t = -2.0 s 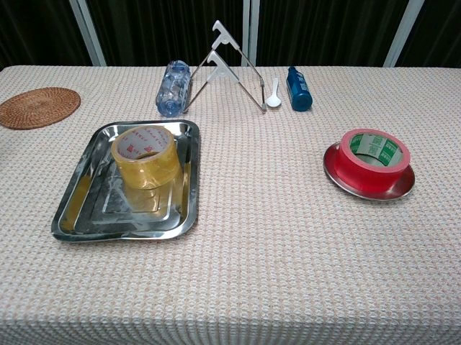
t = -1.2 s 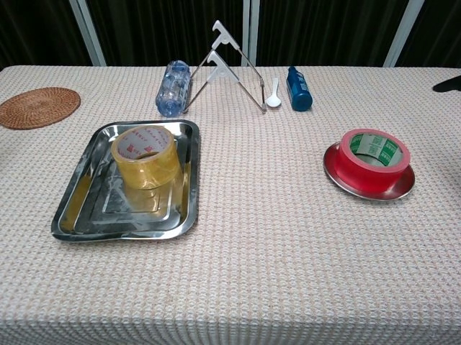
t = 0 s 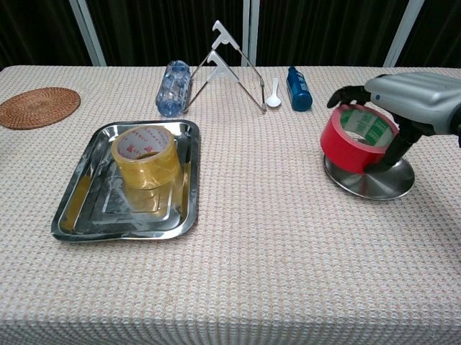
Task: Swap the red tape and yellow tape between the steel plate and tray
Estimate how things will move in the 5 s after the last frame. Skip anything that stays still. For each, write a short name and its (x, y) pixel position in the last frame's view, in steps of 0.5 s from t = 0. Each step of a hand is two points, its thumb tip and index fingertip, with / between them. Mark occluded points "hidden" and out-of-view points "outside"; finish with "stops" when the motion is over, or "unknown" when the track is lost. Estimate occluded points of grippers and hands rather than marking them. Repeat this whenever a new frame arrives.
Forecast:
red tape roll: (359, 139) (265, 162) (256, 185) stops
yellow tape roll: (145, 157) (145, 157) (145, 157) (145, 157) (145, 157) (146, 154) (162, 139) (219, 116) (243, 118) (241, 123) (241, 123)
left robot hand: outside outside outside outside (106, 164)/(154, 87) (126, 178)/(175, 115) (147, 162)/(190, 113) (204, 138)/(247, 90) (225, 135)/(268, 84) (208, 149)/(265, 88) (216, 212)/(299, 148)
right robot hand: (365, 170)/(328, 106) (278, 196)/(231, 132) (269, 216)/(211, 142) (351, 139)/(304, 43) outside outside outside outside outside outside outside

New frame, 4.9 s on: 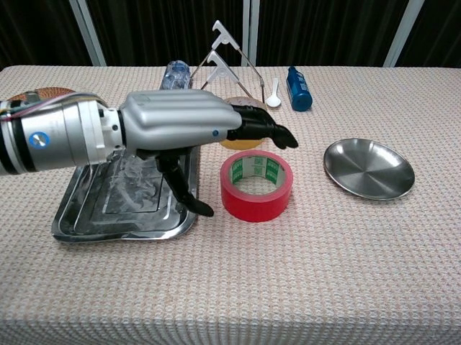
red tape roll: (256, 185) (256, 185) (256, 187) (246, 152) (156, 140) (138, 154) stops
left robot hand: (212, 214)/(297, 146) (228, 205)/(308, 155) (225, 203)/(289, 168) (215, 175)/(269, 137) (132, 162)/(174, 120) (113, 175)/(166, 114) outside outside outside outside outside
right robot hand: outside outside outside outside outside outside outside (298, 127)/(242, 58) (250, 143)/(194, 91) (261, 142)/(201, 96) (269, 142)/(206, 103)

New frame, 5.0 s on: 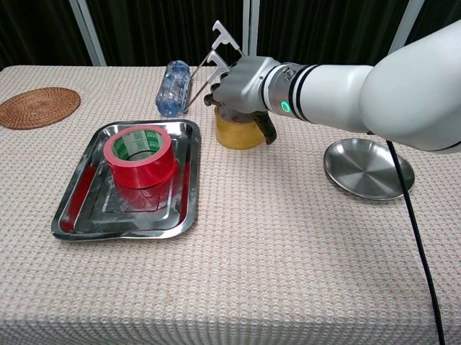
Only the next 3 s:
yellow tape roll: (241, 123) (243, 123) (264, 111) (319, 113) (362, 151) (374, 160) (374, 160)
right robot hand: (269, 142)/(206, 103) (265, 138)/(203, 96) (285, 127)/(220, 76) (342, 133)/(273, 72) (385, 170)/(319, 112) (406, 172)/(336, 109) outside

